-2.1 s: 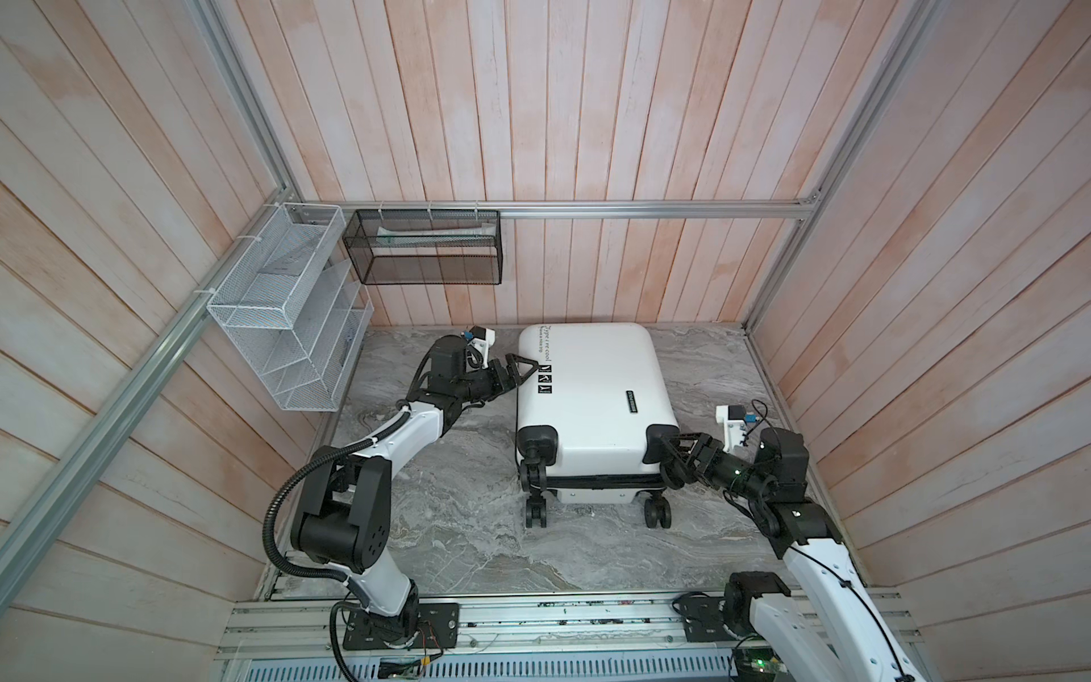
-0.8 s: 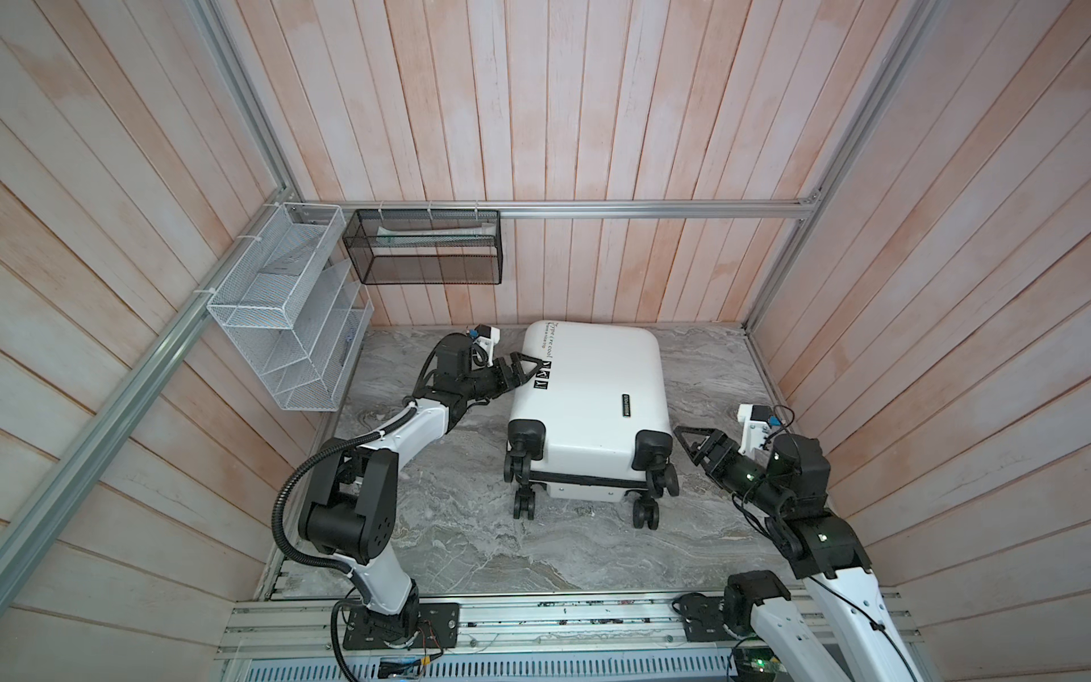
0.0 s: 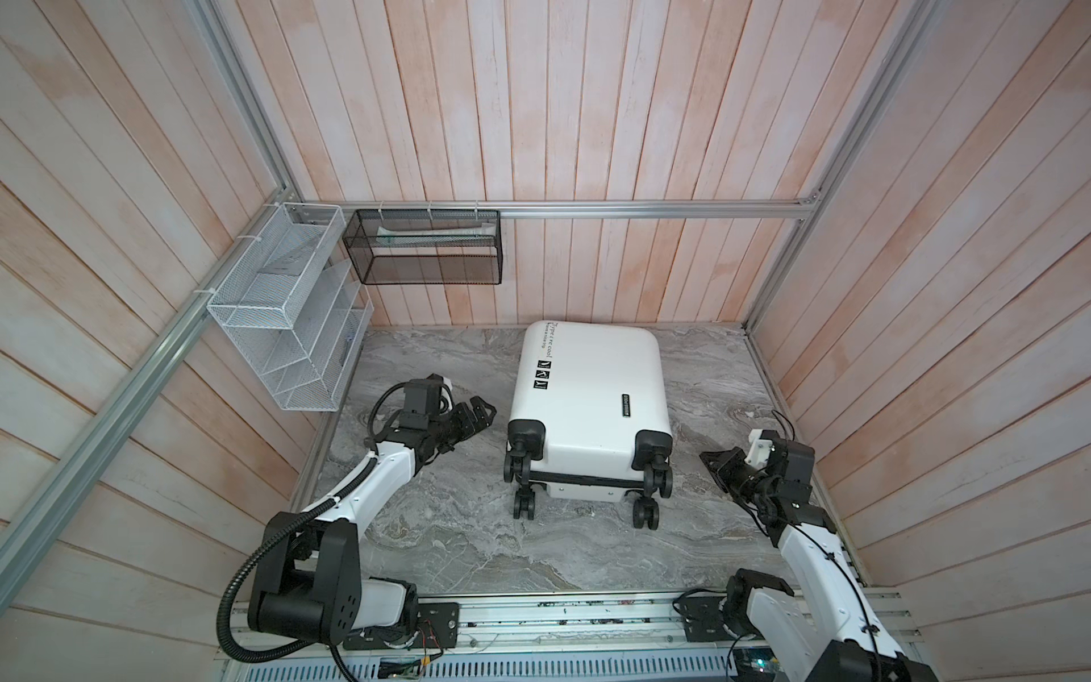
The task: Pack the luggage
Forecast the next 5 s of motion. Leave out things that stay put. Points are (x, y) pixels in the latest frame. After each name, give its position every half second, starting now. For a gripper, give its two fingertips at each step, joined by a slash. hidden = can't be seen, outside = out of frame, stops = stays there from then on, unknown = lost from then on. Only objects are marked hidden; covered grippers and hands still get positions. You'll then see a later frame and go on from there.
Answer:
white hard-shell wheeled suitcase: (590, 413) (597, 411) (593, 393) (590, 375) stops
left gripper: (496, 409)/(493, 418) (518, 423)/(516, 430) (519, 402)/(518, 409) (520, 382)/(520, 389) (500, 376)/(497, 383) (493, 397)/(490, 404) (494, 402)/(491, 409) (495, 401)/(493, 408) (500, 409)/(498, 416) (511, 429)/(508, 436) (512, 445)/(510, 451)
right gripper: (701, 454)/(702, 460) (677, 436)/(677, 445) (672, 408)/(672, 417) (666, 380)/(666, 389) (686, 382)/(689, 390) (656, 417)/(658, 435) (646, 425)/(646, 447) stops

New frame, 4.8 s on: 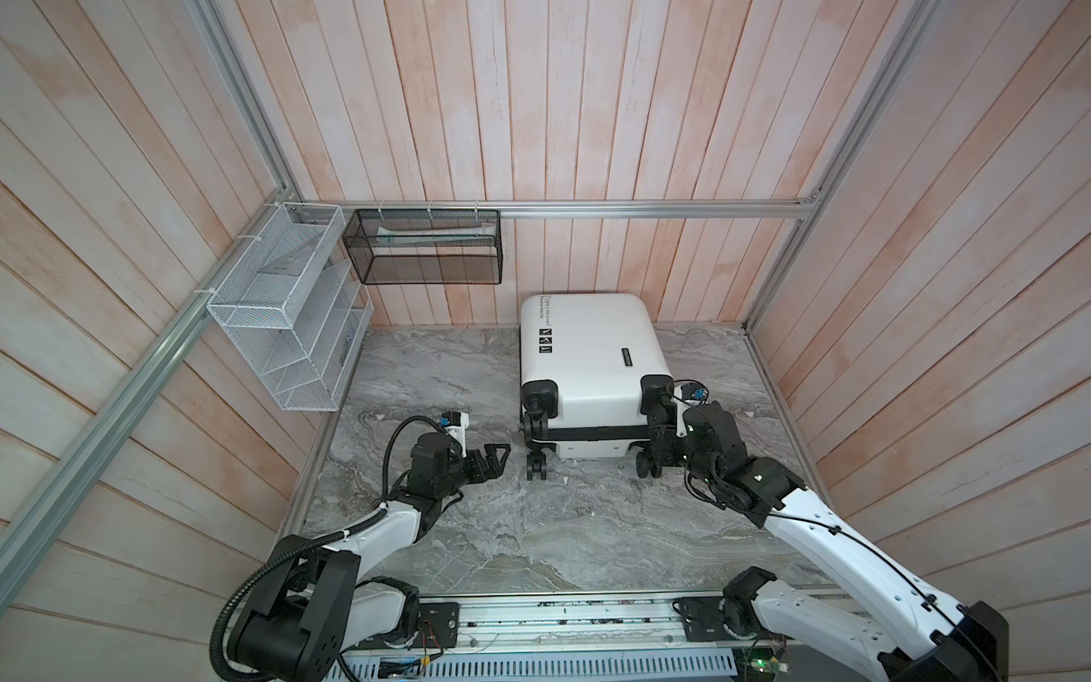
left gripper: (510, 445)/(508, 452) (515, 445)/(512, 450) (521, 438)/(514, 441) (526, 432)/(516, 429) (527, 431)/(518, 425) (531, 440)/(514, 429) (531, 439)/(517, 428) (531, 437)/(520, 429) (530, 434)/(524, 431) (528, 434)/(525, 432) (532, 440)/(529, 438)

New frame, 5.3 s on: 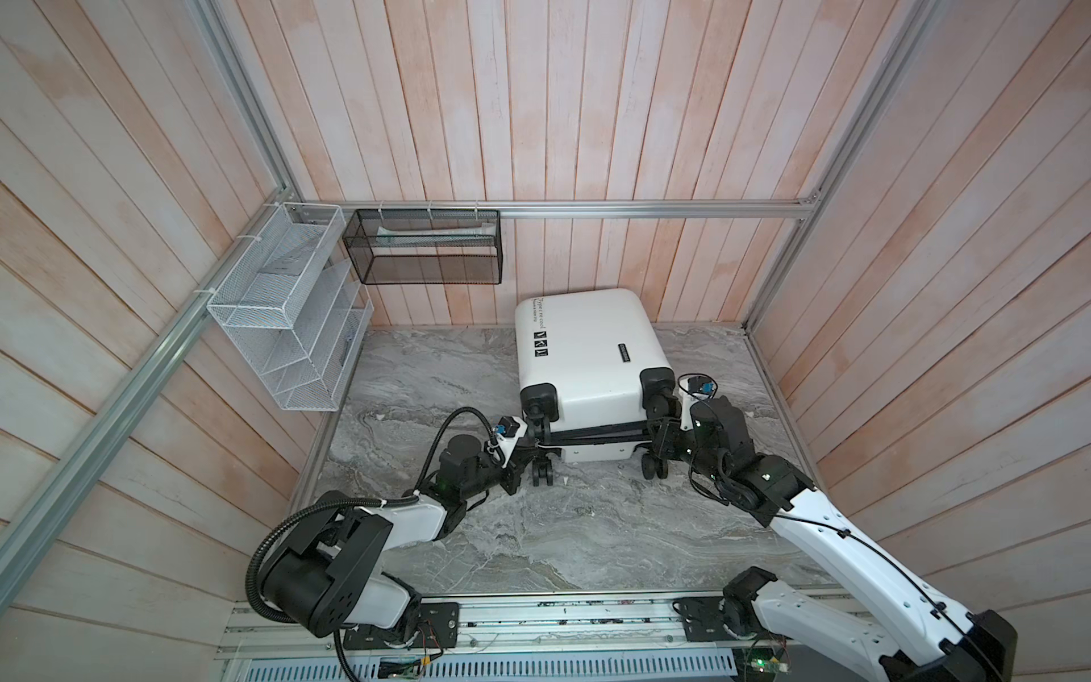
white hard-shell wheeled suitcase: (592, 377) (592, 377) (593, 378) (591, 379) (585, 381) (582, 382) (581, 382) (565, 380) (553, 381) stops
left gripper: (539, 448)/(535, 445) (549, 451)/(545, 448) (558, 454)/(555, 450) (577, 456)/(574, 452) (604, 457)/(597, 453) (622, 457)/(604, 450) (611, 453)/(579, 444) (589, 467)/(548, 457) (571, 464)/(545, 454) (578, 465)/(554, 454) (572, 460)/(541, 453)
right gripper: (651, 419)/(651, 447) (653, 421)/(652, 447) (654, 423)/(652, 448) (651, 426)/(650, 450) (644, 430)/(643, 453) (638, 433)/(638, 455) (638, 433)/(638, 455) (612, 433)/(612, 455) (598, 434)/(598, 455) (602, 423)/(603, 444) (606, 418)/(608, 439)

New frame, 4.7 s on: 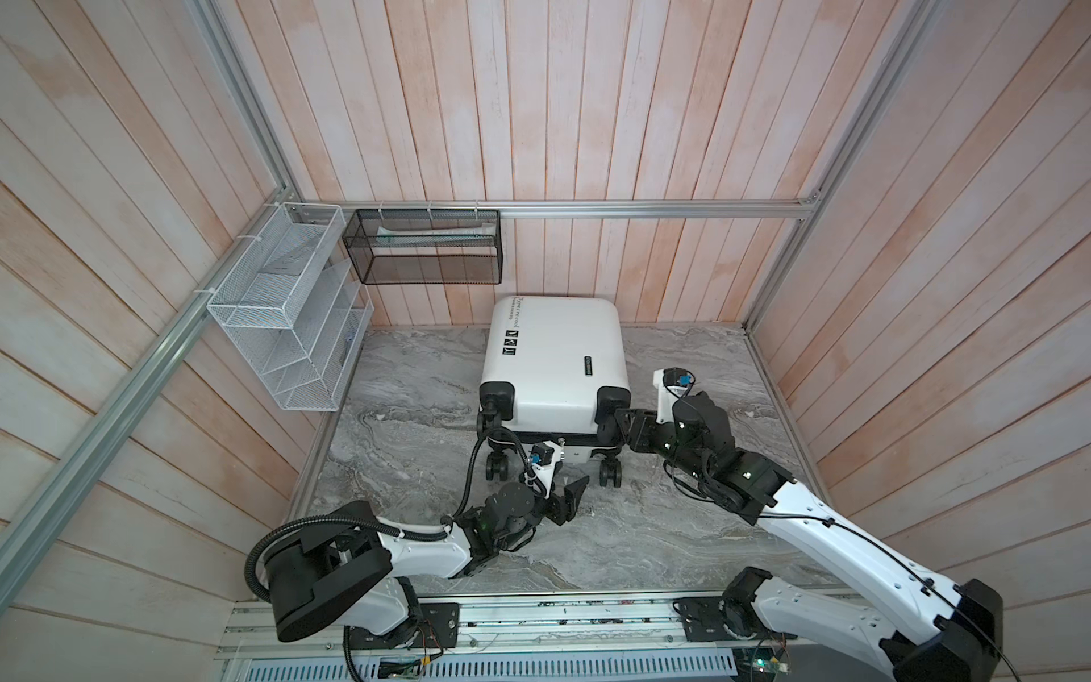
left gripper: (590, 476)/(561, 462) (560, 449)/(528, 448) (549, 440)/(513, 440) (566, 467)/(534, 460) (577, 464)/(547, 457) (579, 460)/(553, 453) (577, 456)/(556, 450) (578, 453)/(560, 446) (578, 447)/(564, 443) stops
right gripper: (614, 411)/(615, 430) (601, 423)/(603, 445) (593, 435)/(593, 454) (600, 433)/(595, 452) stops

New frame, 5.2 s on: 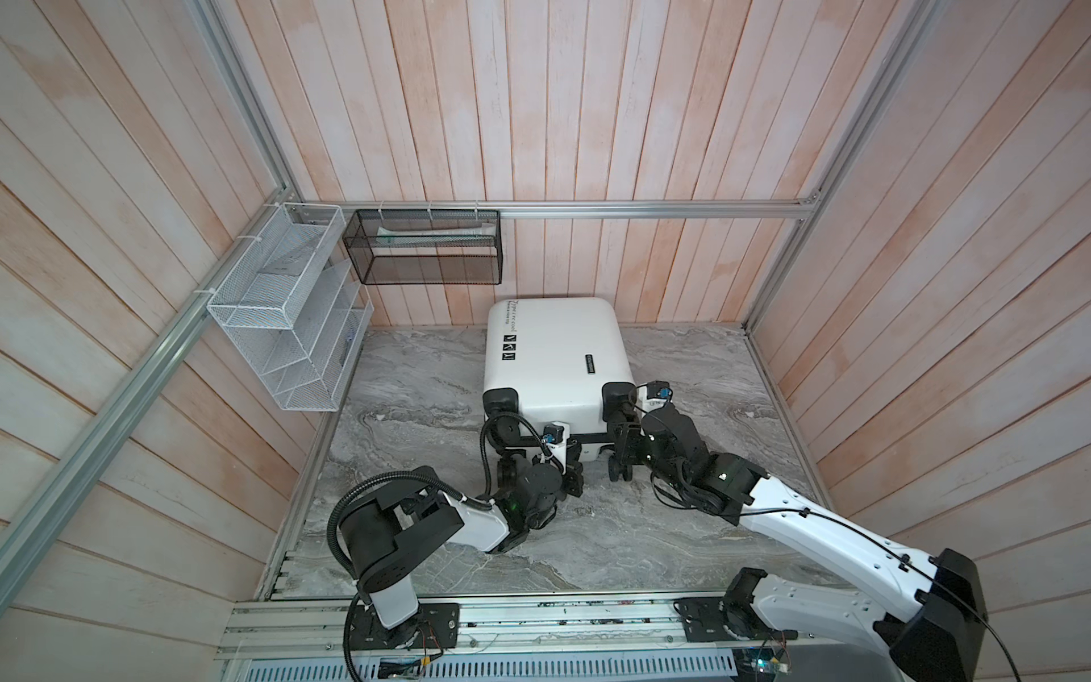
white hard-shell wheeled suitcase: (557, 382) (557, 383) (557, 385) (557, 385) (559, 384) (561, 388) (561, 392) (551, 395) (541, 396) (532, 396) (532, 396)
left gripper: (578, 443)/(575, 442) (587, 445)/(583, 443) (591, 448)/(587, 446) (620, 442)/(617, 440) (631, 437)/(628, 435) (630, 444)/(627, 442) (626, 452)/(623, 450) (613, 457)/(609, 455) (614, 460)/(604, 455) (604, 476)/(591, 463) (580, 475)/(550, 466)
right gripper: (609, 430)/(603, 450) (611, 429)/(606, 450) (615, 428)/(611, 449) (615, 428)/(613, 448) (618, 427)/(616, 447) (640, 428)/(640, 443) (659, 437)/(660, 444) (629, 441)/(631, 448) (611, 443)/(613, 450) stops

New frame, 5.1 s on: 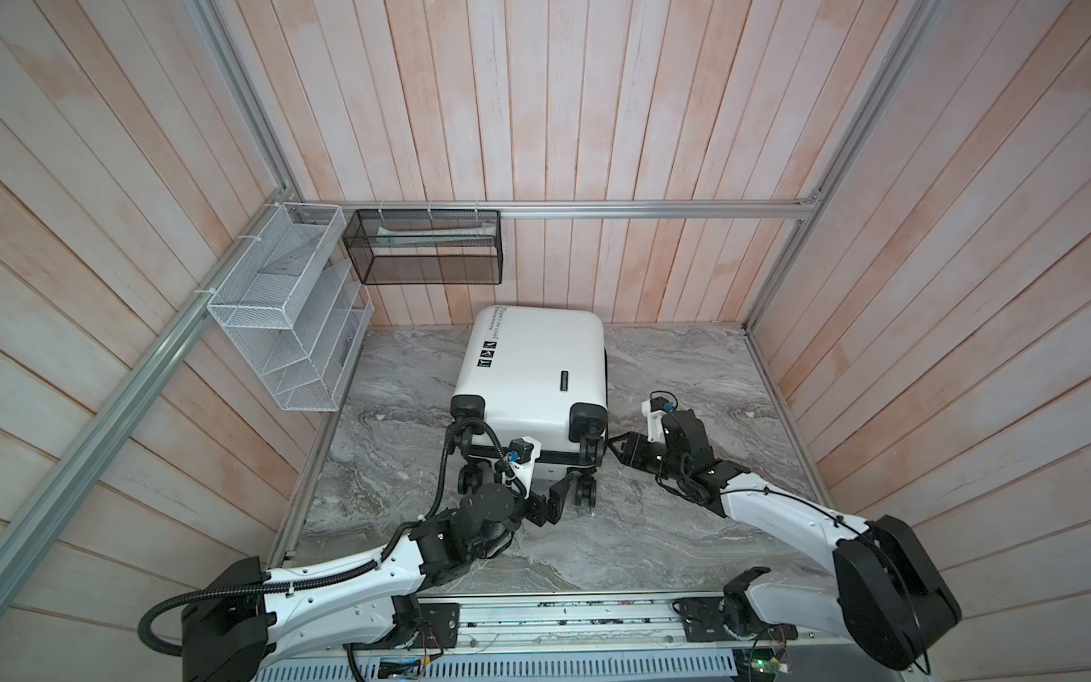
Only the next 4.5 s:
left gripper: (573, 474)/(539, 467) (609, 465)/(578, 459) (617, 457)/(595, 455) (606, 463)/(591, 457) (599, 464)/(586, 456) stops
right gripper: (605, 440)/(609, 447) (622, 443)/(624, 450) (622, 462)/(624, 469) (617, 466)/(620, 472) (607, 471)/(619, 469) (596, 474)/(616, 464) (587, 468)/(606, 459) (585, 466)/(599, 456) stops

